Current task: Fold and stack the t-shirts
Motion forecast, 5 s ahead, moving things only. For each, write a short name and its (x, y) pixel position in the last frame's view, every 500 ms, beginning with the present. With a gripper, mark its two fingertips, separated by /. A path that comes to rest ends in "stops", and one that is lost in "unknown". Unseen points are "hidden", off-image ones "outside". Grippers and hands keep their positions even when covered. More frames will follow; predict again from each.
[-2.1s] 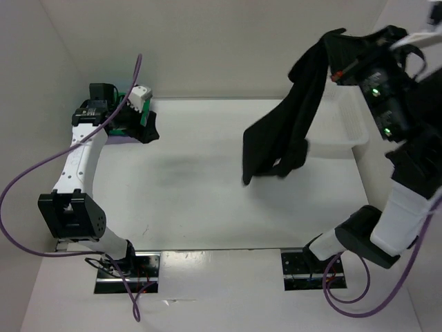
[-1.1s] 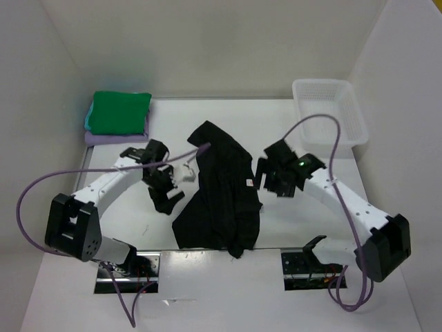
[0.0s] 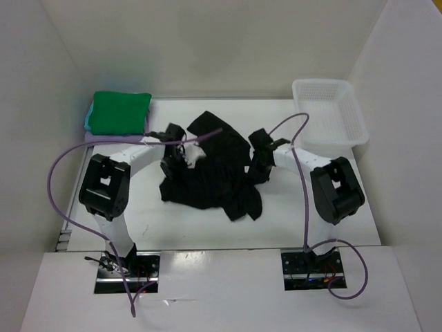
black t-shirt: (215, 173) (214, 158) (213, 158) (221, 148) (229, 138) (239, 129) (258, 134) (266, 143) (291, 164) (283, 173) (284, 173)
robot's left gripper: (174, 179)/(175, 180) (150, 156)/(163, 172) (138, 169)/(154, 180) (141, 174)/(155, 186) (177, 166)/(186, 184) (196, 158)/(205, 177) (216, 169)/(223, 187) (216, 148)/(227, 163) (228, 150)/(237, 166) (238, 142)/(248, 154) (256, 160)/(262, 168)
robot's right gripper: (249, 182)/(254, 184) (248, 172)/(266, 178) (245, 194)/(245, 194) (234, 145)/(234, 145) (232, 69)/(232, 69) (253, 38)/(253, 38) (265, 43)/(265, 43) (303, 70)/(303, 70) (331, 97)/(331, 97) (326, 116)/(326, 116) (323, 117)/(323, 117)

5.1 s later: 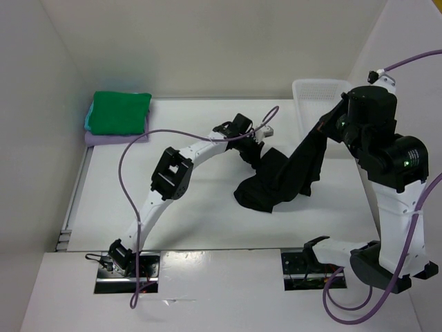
black t-shirt: (285, 173) (270, 152) (207, 107) (198, 135) (206, 157) (206, 158) (178, 133) (159, 120) (195, 172) (210, 171) (211, 170)
robot's left gripper: (259, 165)/(260, 165) (223, 119)/(223, 119) (141, 62)/(141, 62) (152, 188)/(155, 193) (151, 184)/(155, 191) (155, 192)/(165, 203) (156, 182)/(156, 182) (109, 35)/(109, 35) (203, 121)/(212, 134) (174, 138)/(178, 165) (171, 209)/(159, 229)
robot's right gripper: (323, 117)/(323, 117) (318, 94)/(318, 94) (287, 78)/(287, 78) (271, 184)/(271, 184) (270, 172)/(270, 172) (269, 150)/(269, 150) (261, 153)/(261, 153) (249, 143)/(249, 143) (243, 166)/(243, 166) (262, 158)/(262, 158) (265, 164)/(265, 164)

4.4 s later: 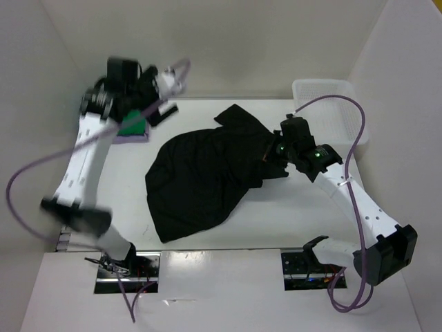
black t-shirt: (209, 172) (211, 170) (213, 169) (216, 166) (227, 138) (236, 101) (221, 155) (222, 174) (222, 174) (221, 171) (221, 170)
robot's left gripper: (159, 93)/(172, 117) (166, 208)/(156, 230) (178, 222)/(161, 239) (174, 226)/(174, 226) (165, 96)/(165, 96) (162, 108)/(162, 108) (155, 184)/(155, 184) (152, 192)/(152, 192) (145, 188)/(146, 190) (139, 163)/(143, 168) (131, 169)/(138, 178)
robot's right gripper: (259, 157)/(259, 157) (264, 165)/(264, 165) (271, 165)/(271, 165) (279, 162)/(279, 162) (302, 74)/(302, 74) (298, 106)/(298, 106) (271, 191)/(271, 191) (270, 192)/(270, 192) (273, 188)/(273, 188) (275, 176)/(275, 176) (273, 158)/(291, 170)

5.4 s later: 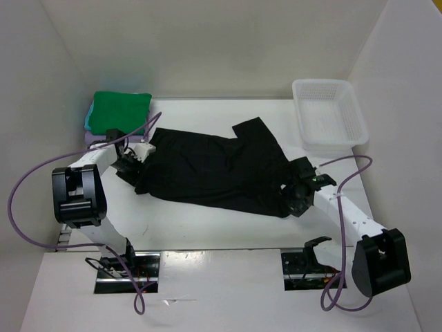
black t-shirt: (221, 170) (221, 170) (217, 172) (213, 174) stops
robot's left gripper: (133, 181)/(143, 188) (139, 184)/(139, 184) (118, 196)/(130, 207) (119, 172)/(133, 184) (134, 181)/(142, 187) (136, 179)/(146, 186) (137, 178)/(143, 183) (139, 186)/(141, 187) (139, 182)/(139, 182) (137, 173)/(137, 173) (126, 173)/(136, 179)
robot's right gripper: (273, 192)/(288, 209) (280, 209)/(280, 209) (278, 206)/(285, 214) (275, 204)/(284, 215) (275, 205)/(284, 215) (275, 205)/(284, 215) (275, 206)/(284, 215) (274, 206)/(284, 215) stops

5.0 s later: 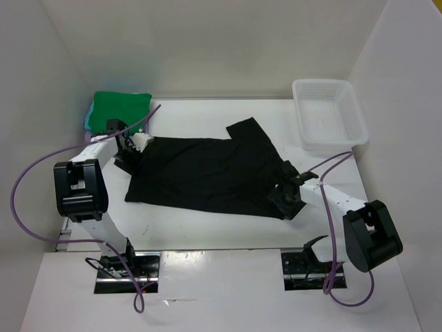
black t-shirt: (213, 174) (212, 173) (211, 174) (208, 179) (207, 183) stops
robot's left gripper: (129, 170)/(138, 176) (125, 194)/(135, 199) (130, 196)/(130, 196) (120, 206)/(122, 208) (90, 178)/(109, 189) (129, 151)/(145, 156) (131, 136)/(147, 141) (134, 146)/(151, 151) (135, 144)/(151, 148) (141, 149)/(155, 152) (145, 152)/(153, 153)
robot's right gripper: (271, 205)/(283, 217) (271, 209)/(281, 218) (274, 209)/(275, 210) (270, 206)/(279, 214) (249, 164)/(269, 177) (238, 116)/(257, 122) (242, 115)/(258, 120) (237, 126)/(246, 128) (244, 127)/(244, 127) (245, 129)/(245, 129) (246, 131)/(246, 131)

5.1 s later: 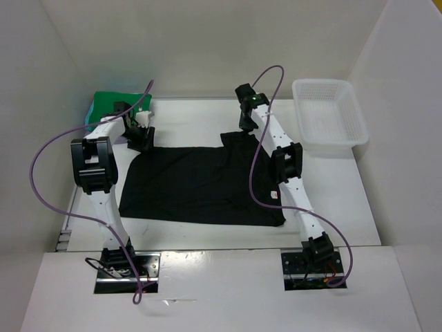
black t-shirt: (207, 183) (206, 184) (206, 184) (205, 185) (203, 189) (201, 194) (201, 196) stops
robot's left gripper: (144, 152)/(154, 153) (135, 151)/(141, 151) (141, 151)/(144, 151) (142, 154)/(142, 154) (138, 156)/(138, 156) (136, 167)/(136, 167) (134, 187)/(134, 187) (128, 182)/(128, 182) (127, 190)/(127, 190) (115, 181)/(124, 185) (128, 163)/(139, 168)
robot's right gripper: (247, 132)/(247, 132) (247, 132)/(247, 132) (248, 134)/(248, 134) (253, 140)/(253, 140) (253, 161)/(253, 161) (260, 176)/(260, 176) (263, 187)/(263, 187) (259, 193)/(259, 193) (258, 206)/(259, 206) (256, 208)/(278, 214) (265, 215)/(284, 228)

